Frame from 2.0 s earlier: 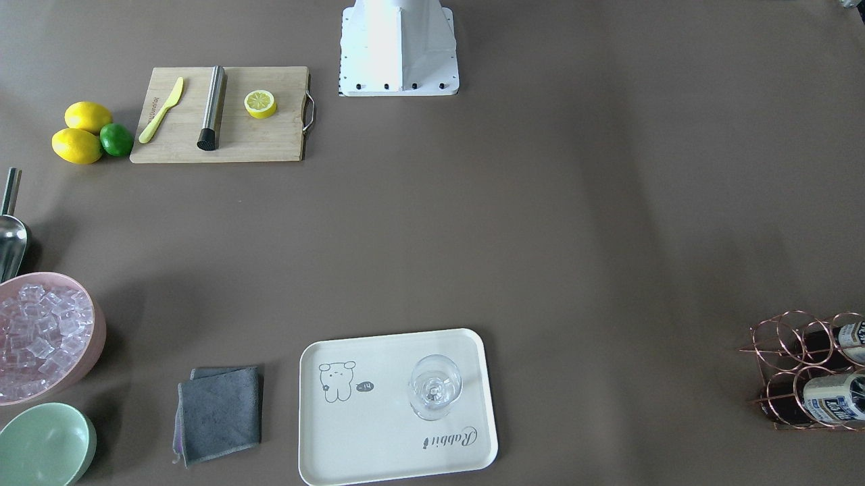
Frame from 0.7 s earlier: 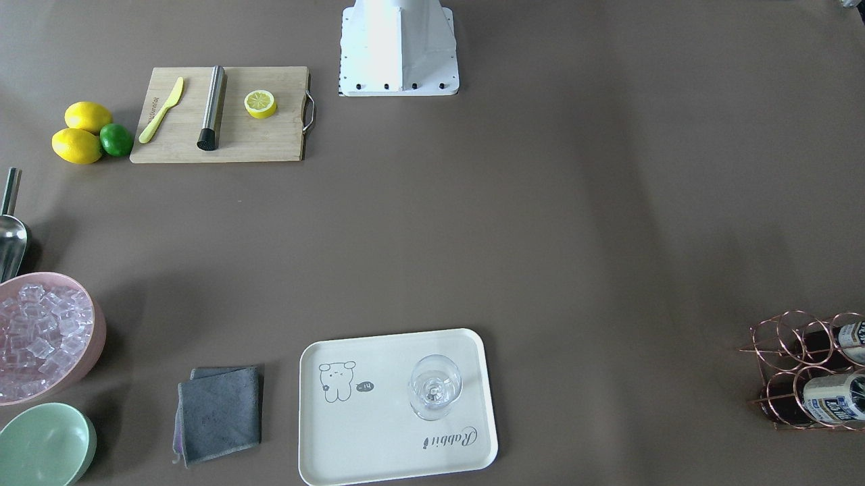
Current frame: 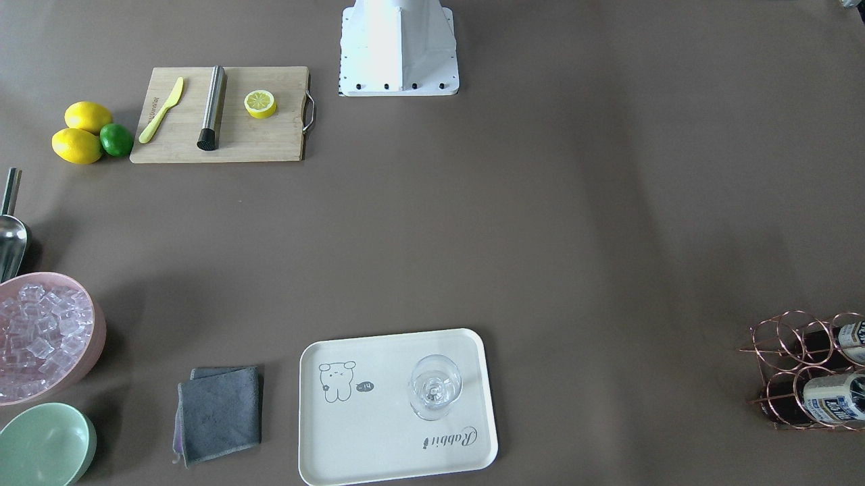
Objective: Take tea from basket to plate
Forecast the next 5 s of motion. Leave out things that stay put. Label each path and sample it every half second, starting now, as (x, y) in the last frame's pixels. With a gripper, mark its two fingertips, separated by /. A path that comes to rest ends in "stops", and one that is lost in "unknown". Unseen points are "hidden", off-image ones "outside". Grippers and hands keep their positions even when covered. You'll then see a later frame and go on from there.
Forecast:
robot's right gripper: outside outside outside outside (38, 215)/outside (141, 205)/(84, 250) (185, 214)/(137, 270) (187, 223)/(140, 284) (185, 235)/(139, 297) (214, 214)/(181, 274) (229, 173)/(209, 231)

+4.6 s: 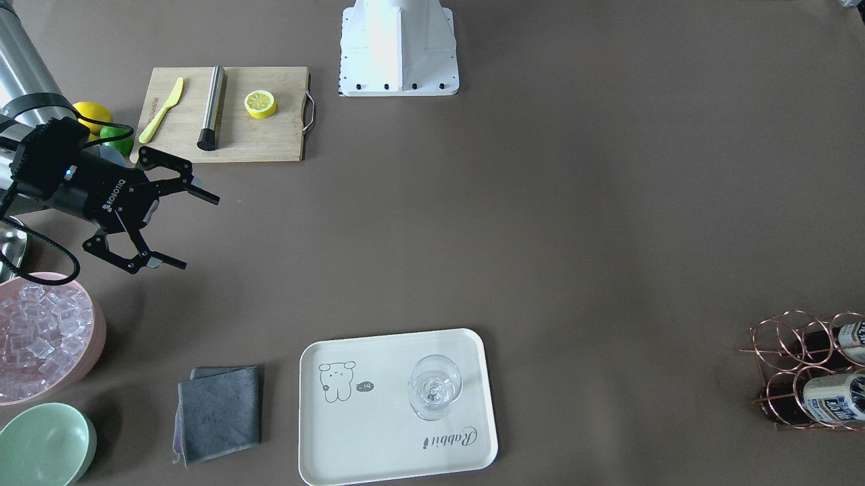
copper wire basket: (827, 370) (827, 369) (827, 368) (806, 345) (737, 274) (667, 203) (577, 173) (475, 169) (430, 161) (408, 155) (403, 168)
tea bottle with white cap: (824, 398) (824, 397) (824, 396) (799, 373) (718, 300) (637, 228) (539, 197) (432, 193) (384, 186) (360, 178) (353, 180)
tea bottle with white cap: (849, 342) (849, 341) (849, 340) (826, 316) (753, 244) (680, 171) (587, 143) (481, 143) (434, 139) (412, 134) (406, 141)
tea bottle with white cap: hidden hidden hidden hidden hidden (707, 203) (641, 199) (534, 193) (486, 186) (461, 180) (453, 183)
robot's left gripper: outside outside outside outside outside (796, 141)/(805, 152) (642, 81)/(648, 92) (503, 94)/(506, 105) (428, 96)/(430, 107) (409, 101)/(410, 112) (398, 105)/(399, 116)
robot's right gripper: (218, 205)/(187, 265) (230, 171)/(211, 229) (239, 166)/(222, 223) (246, 164)/(231, 221) (248, 164)/(232, 221) (248, 164)/(232, 221) (247, 164)/(232, 221) (249, 163)/(234, 220) (258, 160)/(245, 216) (268, 158)/(257, 213) (278, 158)/(267, 212)

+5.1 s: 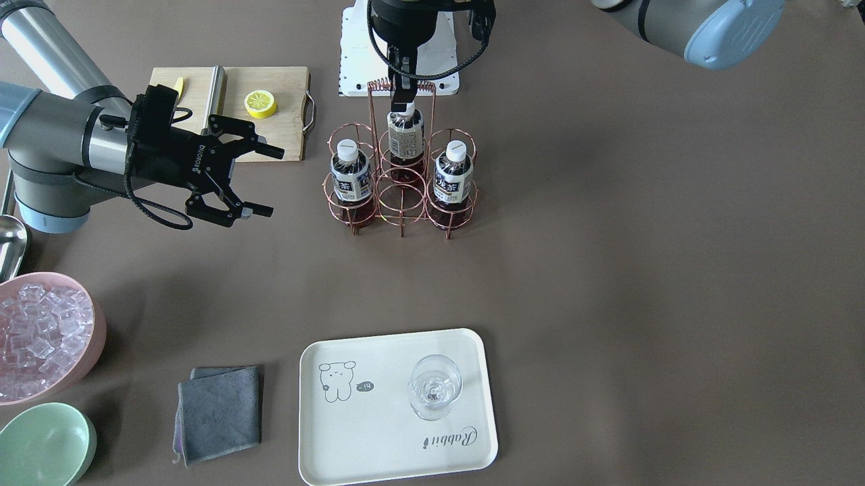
tea bottle with white cap: (351, 181) (352, 181) (353, 181) (353, 181) (353, 181) (353, 181) (351, 181) (347, 180) (342, 180) (322, 178) (292, 180)
robot's right gripper: (284, 158)/(273, 211) (321, 144)/(312, 197) (350, 114)/(345, 166) (353, 107)/(348, 156) (357, 115)/(353, 159) (358, 126)/(354, 165) (360, 136)/(356, 162) (355, 147)/(353, 162) (343, 143)/(339, 160) (322, 118)/(315, 138) (285, 124)/(272, 147)

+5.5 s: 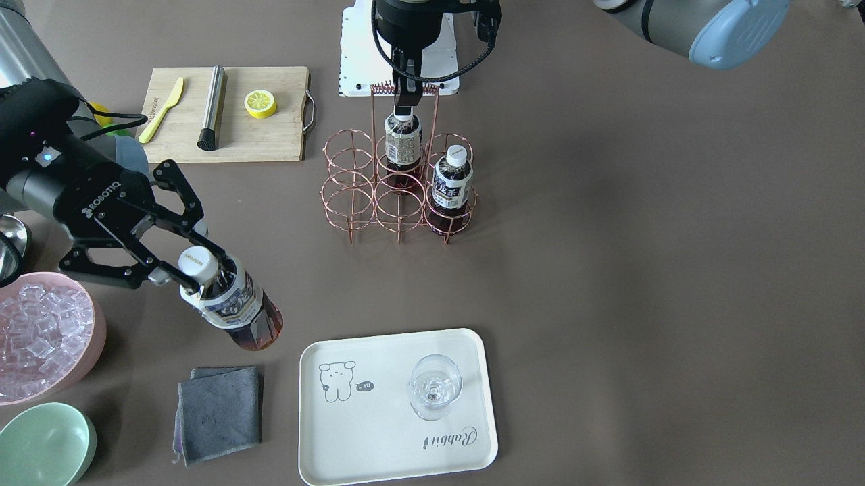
copper wire basket: (399, 175) (392, 178) (438, 194) (489, 212) (553, 232) (663, 260) (723, 309) (776, 360) (784, 366) stops
tea bottle with white cap: (234, 300) (248, 380) (278, 386) (310, 386) (335, 386) (343, 384) stops
tea bottle with white cap: (403, 147) (396, 148) (441, 163) (490, 179) (553, 198) (667, 224) (731, 271) (789, 321) (804, 326) (802, 332) (801, 338)
tea bottle with white cap: (450, 189) (445, 194) (493, 211) (545, 229) (612, 250) (729, 280) (788, 332) (841, 386) (852, 392) (851, 397) (849, 401)
robot's left gripper: (401, 108)/(402, 119) (406, 108)/(408, 119) (434, 107)/(436, 117) (486, 130)/(487, 141) (602, 165)/(607, 178) (741, 200)/(747, 213) (828, 260)/(835, 275) outside outside outside outside
robot's right gripper: (223, 254)/(201, 280) (232, 361)/(206, 386) (295, 386)/(271, 406) (321, 386)/(299, 404) (340, 374)/(319, 391) (350, 361)/(317, 389) (346, 347)/(289, 398) (262, 375)/(199, 433) (162, 390)/(96, 441) (117, 360)/(53, 391) (71, 286)/(10, 297)

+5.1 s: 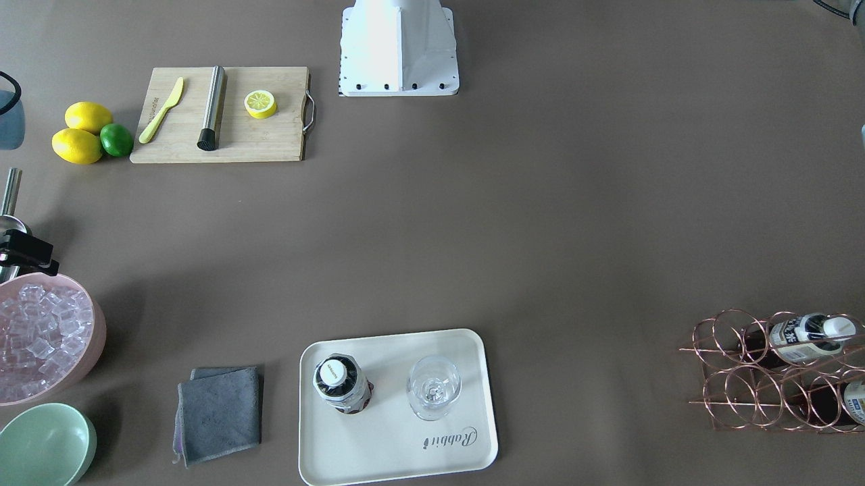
robot's right gripper: (56, 272)/outside outside outside outside outside stops

